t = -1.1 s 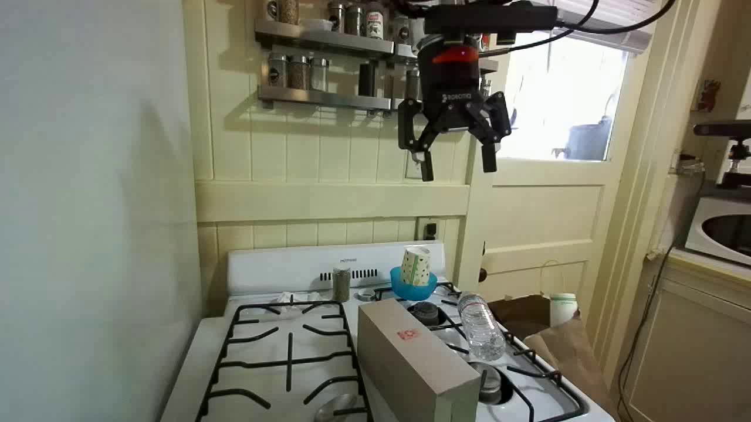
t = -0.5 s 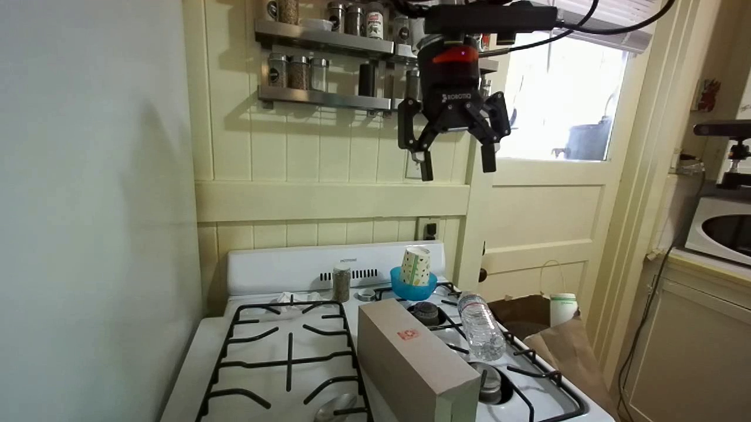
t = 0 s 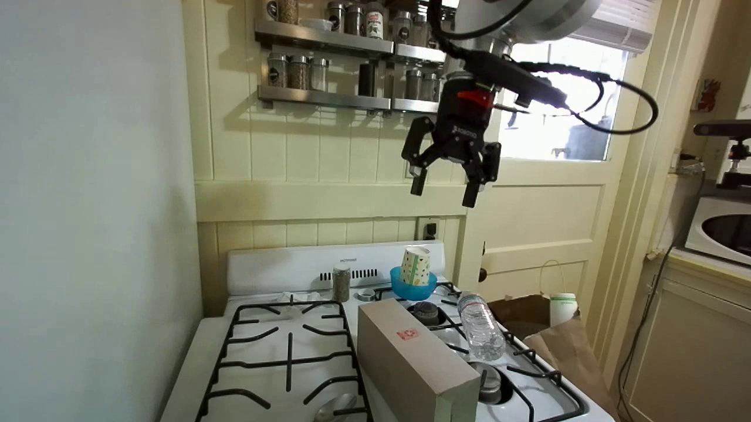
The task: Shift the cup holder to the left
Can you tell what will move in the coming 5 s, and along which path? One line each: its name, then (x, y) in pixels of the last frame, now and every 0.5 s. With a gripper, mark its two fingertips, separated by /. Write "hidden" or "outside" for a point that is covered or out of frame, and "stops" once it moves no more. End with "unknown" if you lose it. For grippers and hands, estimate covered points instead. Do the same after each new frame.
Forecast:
cardboard cup holder: (415, 368) (415, 368) (415, 368) (415, 368) (415, 368) (413, 368) (411, 367) (401, 310) (383, 267) (357, 261) (332, 281)
gripper: (467, 207)/(420, 197) (454, 252)/(419, 228) (454, 263)/(422, 237) (447, 283)/(417, 256) (436, 321)/(408, 297) (409, 334)/(383, 310) (384, 326)/(372, 315) (376, 275)/(374, 273) (345, 207)/(343, 205) (338, 212)/(336, 209) (290, 246)/(287, 244)

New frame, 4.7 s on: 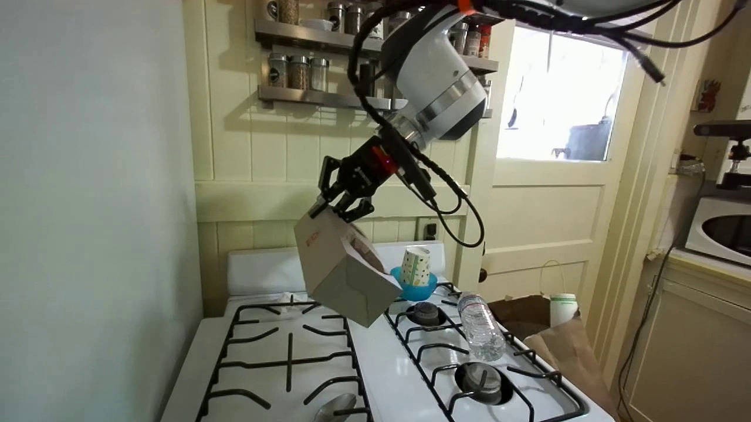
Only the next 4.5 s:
cardboard cup holder: (344, 267) (322, 293) (310, 298) (308, 302) (308, 316) (316, 314) (324, 316) (313, 318) (297, 319) (285, 320)
gripper: (313, 222)/(310, 220) (285, 256)/(282, 254) (276, 259)/(273, 257) (277, 264)/(274, 262) (293, 268)/(275, 262) (309, 265)/(266, 251) (321, 285)/(275, 276) (338, 280)/(292, 279) (332, 248)/(285, 250) (310, 231)/(265, 228)

